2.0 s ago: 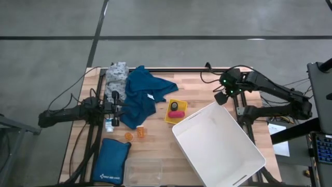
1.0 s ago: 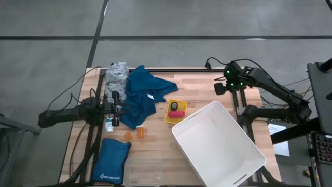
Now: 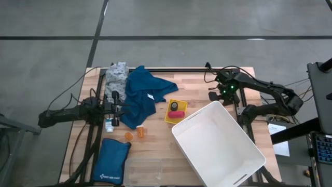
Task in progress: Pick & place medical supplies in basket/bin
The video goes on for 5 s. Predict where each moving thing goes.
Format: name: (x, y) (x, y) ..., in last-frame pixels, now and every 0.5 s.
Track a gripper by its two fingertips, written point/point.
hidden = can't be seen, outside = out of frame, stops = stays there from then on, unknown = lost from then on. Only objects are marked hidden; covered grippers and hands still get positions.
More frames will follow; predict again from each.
robot's right gripper: (213, 106)/(220, 107) (210, 109)/(218, 110) (209, 112)/(218, 113) (209, 116)/(218, 116) (210, 117)/(219, 116) (211, 117)/(217, 116) (211, 116)/(215, 115) (209, 110)/(212, 110) (208, 99)/(210, 98) (208, 85)/(210, 85) (208, 91)/(209, 91)

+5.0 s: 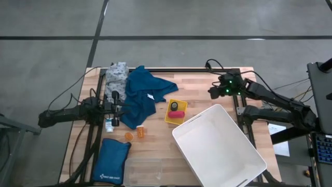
robot's right gripper: (208, 91)/(209, 91) (207, 97)/(210, 97) (207, 101)/(213, 101) (204, 100)/(210, 100) (204, 101)/(210, 100) (203, 101)/(209, 100) (203, 101)/(209, 100) (203, 101)/(209, 100) (204, 99)/(210, 99) (209, 97)/(216, 99) (212, 103)/(220, 107)

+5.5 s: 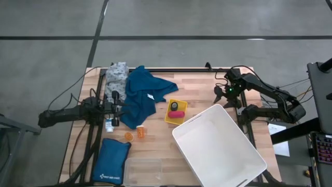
robot's right gripper: (213, 103)/(221, 108) (213, 104)/(221, 109) (215, 106)/(223, 111) (214, 108)/(222, 113) (210, 108)/(219, 114) (211, 108)/(219, 114) (211, 109)/(220, 114) (211, 109)/(219, 114) (215, 112)/(224, 116) (214, 117)/(223, 121) (213, 118)/(222, 121)

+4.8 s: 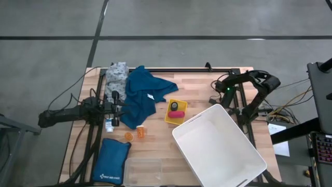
robot's right gripper: (213, 117)/(222, 121) (213, 119)/(223, 123) (213, 119)/(223, 123) (213, 119)/(223, 123) (213, 119)/(222, 122) (213, 119)/(219, 121) (213, 118)/(218, 121) (209, 113)/(215, 115) (211, 113)/(217, 115) (212, 109)/(217, 111) (209, 101)/(213, 101)

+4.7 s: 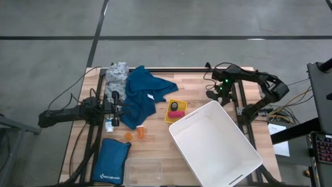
green bandage roll: hidden (203, 89) (202, 87) (203, 87) (203, 87) (202, 85) (196, 73) (190, 77) (180, 89) (175, 98) (175, 104)
robot's right gripper: (213, 108)/(218, 108) (205, 93)/(208, 93) (202, 87)/(205, 87) (203, 87)/(205, 87) (203, 87)/(205, 87) (202, 86)/(204, 85) (196, 74)/(198, 74) (192, 75)/(193, 75) (181, 89)/(183, 87) (176, 99)/(178, 96) (176, 105)/(178, 101)

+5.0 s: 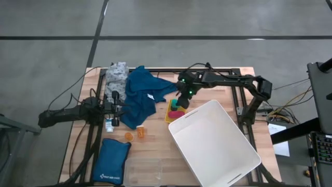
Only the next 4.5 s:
green bandage roll: (175, 104) (175, 108) (174, 111) (173, 114) (173, 114) (172, 114) (173, 117) stops
robot's right gripper: (176, 105)/(178, 101) (174, 113)/(175, 109) (175, 114)/(175, 110) (175, 116)/(175, 111) (174, 117)/(175, 110) (172, 115)/(174, 107) (174, 114)/(175, 106) (171, 110)/(174, 102) (159, 98)/(159, 89) (161, 94)/(161, 83)

